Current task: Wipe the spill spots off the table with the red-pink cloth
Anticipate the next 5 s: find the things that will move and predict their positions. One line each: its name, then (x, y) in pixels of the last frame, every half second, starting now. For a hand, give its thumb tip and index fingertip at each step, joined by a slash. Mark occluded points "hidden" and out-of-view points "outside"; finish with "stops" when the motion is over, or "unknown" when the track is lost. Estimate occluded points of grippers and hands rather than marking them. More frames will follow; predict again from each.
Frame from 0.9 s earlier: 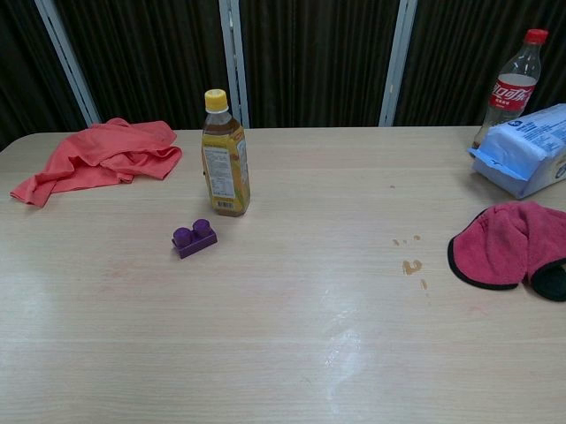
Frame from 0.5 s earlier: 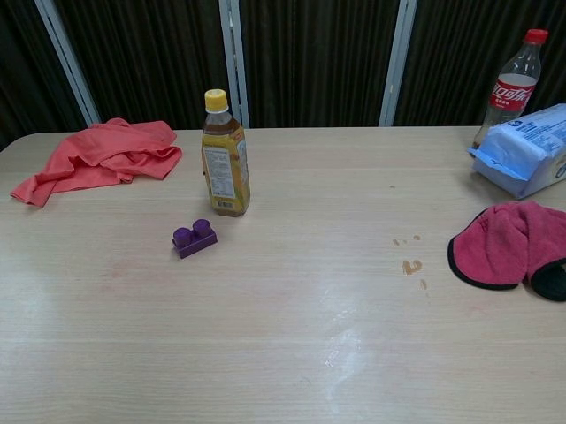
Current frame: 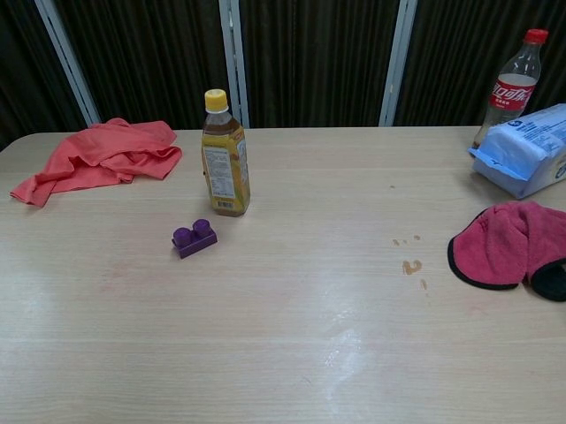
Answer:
red-pink cloth with black trim: (517, 248) (517, 248) (517, 248) (517, 248) (518, 248) (514, 248) (493, 241) (423, 265) (407, 280) (482, 255) (480, 253)
five-fingered robot hand: outside (564, 230)/(557, 140) (554, 256)/(525, 167) (543, 272)/(501, 190) (539, 270)/(502, 209) (535, 258)/(509, 219) (506, 241)/(485, 204) (435, 264)/(410, 224) (423, 284)/(397, 244) (499, 257)/(477, 219) (488, 254)/(469, 216)

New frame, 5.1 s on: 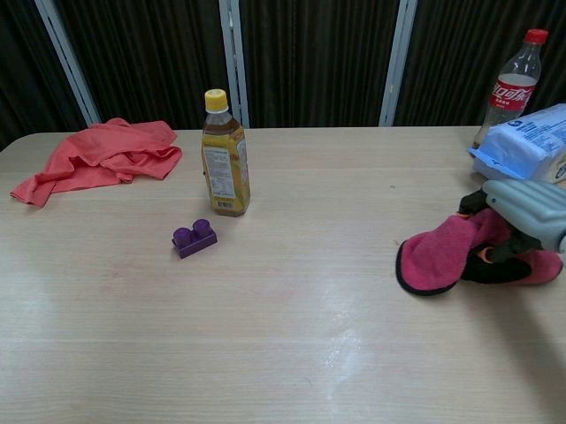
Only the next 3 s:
red-pink cloth with black trim: (475, 254) (394, 268) (396, 263) (443, 233) (491, 213) (519, 237) (501, 279)
five-fingered robot hand: (481, 255)/(463, 216) (402, 269)/(382, 228) (405, 264)/(386, 225) (452, 234)/(437, 197) (510, 209)/(496, 166) (562, 215)/(540, 158) (564, 221)/(533, 146)

